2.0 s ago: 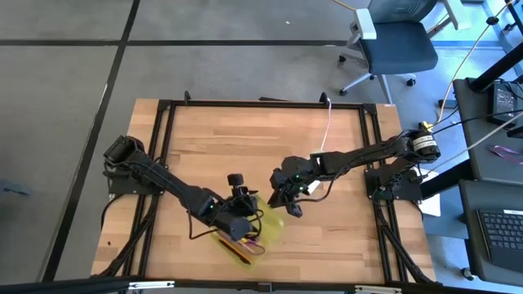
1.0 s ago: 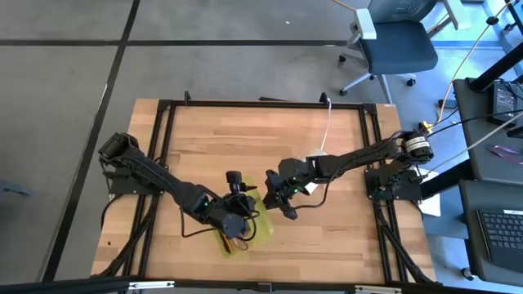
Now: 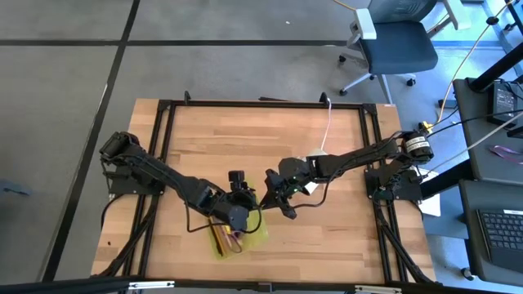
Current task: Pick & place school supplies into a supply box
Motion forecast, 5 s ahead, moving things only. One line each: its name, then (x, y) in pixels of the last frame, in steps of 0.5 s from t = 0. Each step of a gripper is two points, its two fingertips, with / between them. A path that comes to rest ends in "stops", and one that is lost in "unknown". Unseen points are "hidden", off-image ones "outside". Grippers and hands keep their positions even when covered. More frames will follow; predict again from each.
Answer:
robot's left gripper: (255, 190)/(255, 202) (255, 191)/(255, 202) (254, 192)/(255, 203) (255, 191)/(255, 202) (255, 191)/(255, 202) (255, 192)/(255, 201) (255, 197)/(255, 199) (254, 200)/(254, 200) (226, 209)/(226, 209) (200, 232)/(200, 232) (187, 230)/(187, 230)
robot's right gripper: (261, 210)/(260, 206) (261, 210)/(260, 206) (261, 210)/(260, 206) (261, 210)/(259, 206) (260, 210)/(259, 206) (260, 211)/(259, 207) (260, 211)/(259, 207) (262, 206)/(261, 203) (275, 207)/(274, 203) (274, 209)/(273, 205) (275, 201)/(274, 197)

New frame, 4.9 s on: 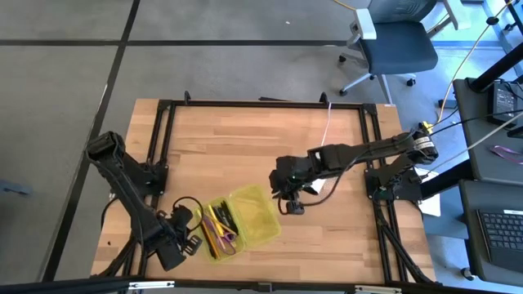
robot's left gripper: (188, 232)/(188, 232) (190, 226)/(190, 226) (194, 214)/(194, 214) (204, 199)/(205, 199) (205, 201)/(205, 201) (205, 202)/(205, 202) (206, 206)/(206, 206) (207, 207)/(207, 207) (205, 209)/(206, 209) (205, 211)/(205, 211) (213, 216)/(213, 216)
robot's right gripper: (273, 198)/(272, 194) (286, 215)/(286, 210) (297, 230)/(298, 225) (298, 229)/(299, 225) (297, 232)/(298, 228) (291, 237)/(292, 224) (285, 239)/(285, 220) (278, 237)/(278, 218) (276, 237)/(276, 218) (273, 237)/(273, 217) (259, 233)/(260, 211)

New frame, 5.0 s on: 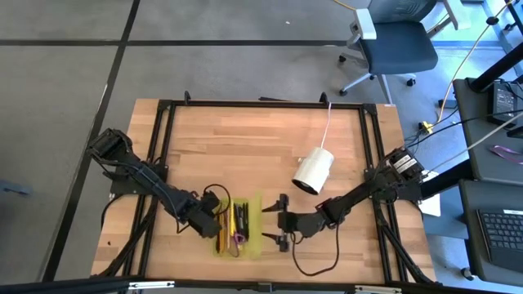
translucent yellow supply box: (237, 226) (241, 227) (245, 227) stops
robot's left gripper: (213, 216)/(213, 216) (227, 214)/(227, 214) (221, 215)/(221, 215) (215, 205)/(215, 205) (230, 208)/(230, 208) (226, 216)/(226, 216) (235, 223)/(235, 223) (234, 230)/(234, 230) (233, 224)/(233, 224) (229, 216)/(229, 216) (222, 204)/(222, 204)
robot's right gripper: (259, 233)/(260, 211) (250, 232)/(250, 211) (249, 230)/(250, 210) (247, 230)/(248, 210) (241, 234)/(243, 214) (244, 236)/(245, 216) (243, 235)/(245, 216) (243, 235)/(245, 216) (243, 232)/(244, 212) (269, 238)/(266, 215) (307, 265)/(296, 242)

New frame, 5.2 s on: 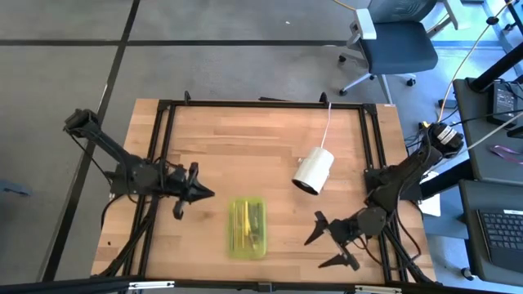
robot's left gripper: (215, 195)/(215, 196) (208, 173)/(208, 174) (207, 159)/(207, 159) (208, 154)/(208, 154) (208, 153)/(208, 153) (208, 153)/(208, 153) (208, 153)/(208, 153) (209, 168)/(209, 168) stops
robot's right gripper: (317, 267)/(303, 245) (336, 252)/(319, 234) (336, 237)/(321, 220) (333, 227)/(317, 213) (334, 216)/(321, 199) (344, 211)/(330, 193) stops

